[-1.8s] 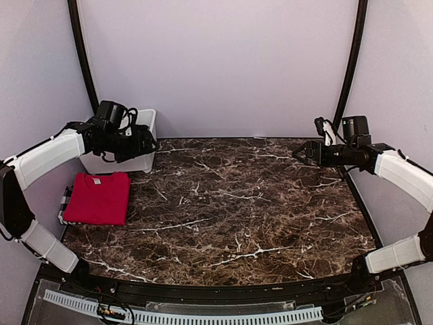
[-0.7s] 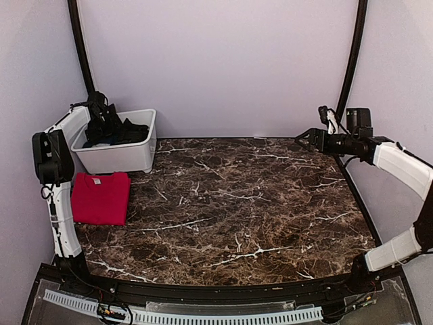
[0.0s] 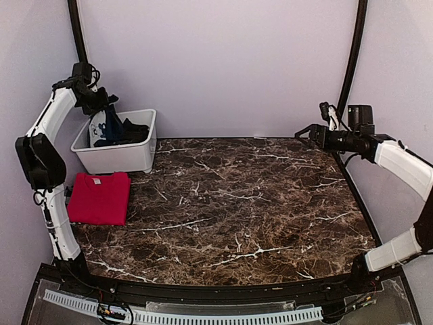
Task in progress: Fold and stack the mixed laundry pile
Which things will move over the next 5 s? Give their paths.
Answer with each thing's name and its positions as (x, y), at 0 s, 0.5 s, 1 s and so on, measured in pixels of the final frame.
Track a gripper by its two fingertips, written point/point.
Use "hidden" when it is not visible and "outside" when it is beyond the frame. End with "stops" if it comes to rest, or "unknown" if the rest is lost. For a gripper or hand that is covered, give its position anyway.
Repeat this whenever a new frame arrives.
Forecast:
navy blue printed T-shirt: (106, 128) (170, 135) (234, 142) (236, 165) (237, 189) (238, 208) (236, 182) (229, 186) (221, 214) stops
robot's left gripper: (107, 107)/(108, 106) (170, 46)/(171, 46) (220, 86)/(223, 83) (174, 154)/(189, 150) (199, 193)/(213, 191) (207, 203)/(216, 202) (210, 175)/(211, 175) (184, 177)/(195, 182) (159, 200)/(175, 199) (141, 202)/(155, 199) (151, 199)/(155, 198)
robot's right gripper: (296, 136)/(311, 140) (299, 129)/(313, 132) (301, 128)/(315, 132) (287, 155)/(299, 157) (249, 181)/(261, 180) (244, 190)/(249, 190) (262, 139)/(263, 139) (288, 134)/(288, 134) (299, 169)/(299, 169) (302, 169)/(302, 169) (303, 169)/(303, 169)

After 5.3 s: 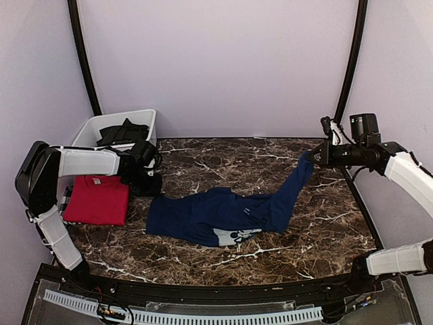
navy blue printed T-shirt: (225, 212) (227, 183) (233, 197) (258, 161) (245, 183) (235, 213) (235, 213) (235, 213) (233, 206) stops
robot's left gripper: (157, 193)/(158, 193) (154, 140)/(154, 140) (149, 191)/(150, 191) (178, 110)/(178, 109) (152, 131)/(165, 126) (159, 176)/(175, 174) (150, 238)/(166, 236) (160, 247)/(175, 246) (168, 221)/(168, 221) (147, 220)/(159, 218) (139, 239)/(152, 237)
robot's right gripper: (306, 156)/(307, 156) (320, 145)/(320, 145) (313, 170)/(313, 170) (327, 91)/(327, 91) (199, 176)/(201, 175) (252, 162)/(264, 160) (296, 178)/(312, 183) (301, 187)/(313, 192) (304, 184)/(304, 185) (308, 178)/(309, 178) (311, 188)/(311, 188)

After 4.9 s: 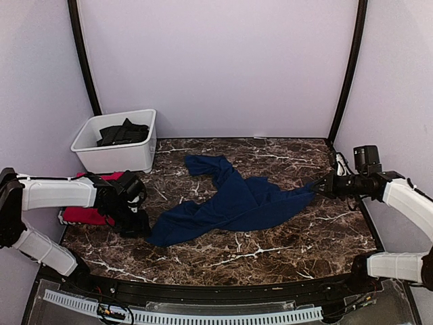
navy blue printed T-shirt: (231, 206) (232, 206) (247, 172) (253, 171) (248, 178) (241, 166) (234, 154) (231, 162) (231, 188) (237, 194) (237, 194)
robot's left gripper: (138, 237)/(151, 235) (156, 239)/(156, 239) (150, 146)/(151, 146) (124, 99)/(124, 99) (161, 95)/(162, 95) (132, 31)/(133, 30) (167, 117)/(168, 117) (162, 143)/(162, 142) (151, 221)/(155, 219) (145, 222)/(156, 219) (177, 247)/(188, 251)
robot's right gripper: (311, 187)/(311, 187) (312, 189)/(313, 189) (340, 122)/(340, 122) (371, 80)/(371, 80) (321, 99)/(321, 99) (327, 29)/(327, 29) (305, 108)/(305, 108) (315, 132)/(315, 132) (326, 180)/(331, 186) (324, 177)/(334, 189) (310, 180)/(321, 190)

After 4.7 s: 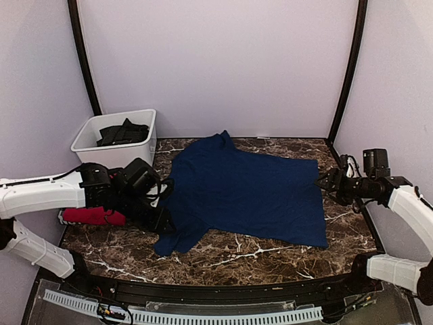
navy blue printed T-shirt: (237, 194) (237, 194) (237, 197) (238, 201) (238, 201) (238, 201) (238, 201) (238, 201) (234, 200) (227, 199) (227, 199)
robot's left gripper: (165, 231)/(175, 232) (176, 251)/(187, 257) (196, 266)/(197, 266) (199, 247)/(210, 255) (175, 216)/(188, 216) (171, 226)/(184, 226) (175, 175)/(187, 174) (183, 160)/(188, 161) (167, 164)/(170, 166) (160, 159)/(167, 162) (173, 144)/(187, 147)
robot's right gripper: (314, 182)/(325, 192) (309, 180)/(320, 189) (308, 177)/(319, 186) (306, 180)/(317, 188) (294, 190)/(305, 196) (288, 178)/(299, 184) (288, 160)/(300, 165) (293, 163)/(303, 165) (285, 163)/(293, 164) (282, 158)/(292, 159) (292, 151)/(304, 153)

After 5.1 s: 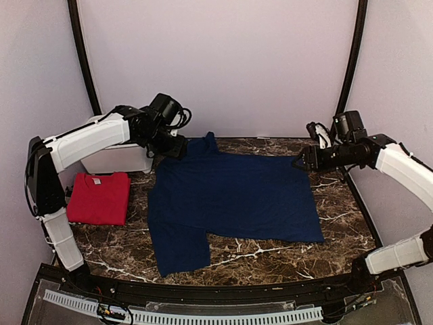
robot's left gripper: (171, 151)/(185, 154) (161, 218)/(174, 219) (159, 242)/(172, 243) (155, 250)/(168, 249) (146, 256)/(160, 253) (146, 257)/(160, 254) (152, 255)/(166, 252) (152, 260)/(167, 258) (152, 266)/(164, 265) (161, 267)/(162, 267) (153, 249)/(154, 249)
robot's right gripper: (292, 163)/(304, 165) (295, 212)/(308, 215) (310, 229)/(322, 234) (318, 230)/(328, 237) (317, 231)/(325, 235) (316, 234)/(324, 238) (319, 240)/(325, 244) (322, 238)/(322, 238) (322, 231)/(322, 231) (321, 227)/(321, 227) (323, 216)/(323, 217)

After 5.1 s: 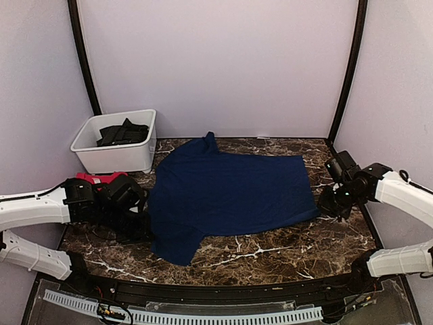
navy blue printed T-shirt: (225, 194) (227, 185) (229, 180) (229, 179) stops
robot's left gripper: (153, 238)/(154, 238) (160, 198)/(160, 198) (168, 178)/(168, 178) (170, 171)/(171, 171) (175, 164)/(176, 164) (169, 160)/(182, 161) (143, 180)/(160, 178) (144, 196)/(158, 194) (148, 204)/(160, 201) stops
robot's right gripper: (324, 210)/(324, 210) (325, 191)/(325, 192) (321, 183)/(321, 183) (317, 177)/(317, 177) (314, 179)/(314, 179) (311, 180)/(311, 180) (311, 173)/(327, 181) (308, 193)/(319, 199) (308, 195)/(314, 199) (309, 200)/(313, 202) (311, 203)/(311, 203)

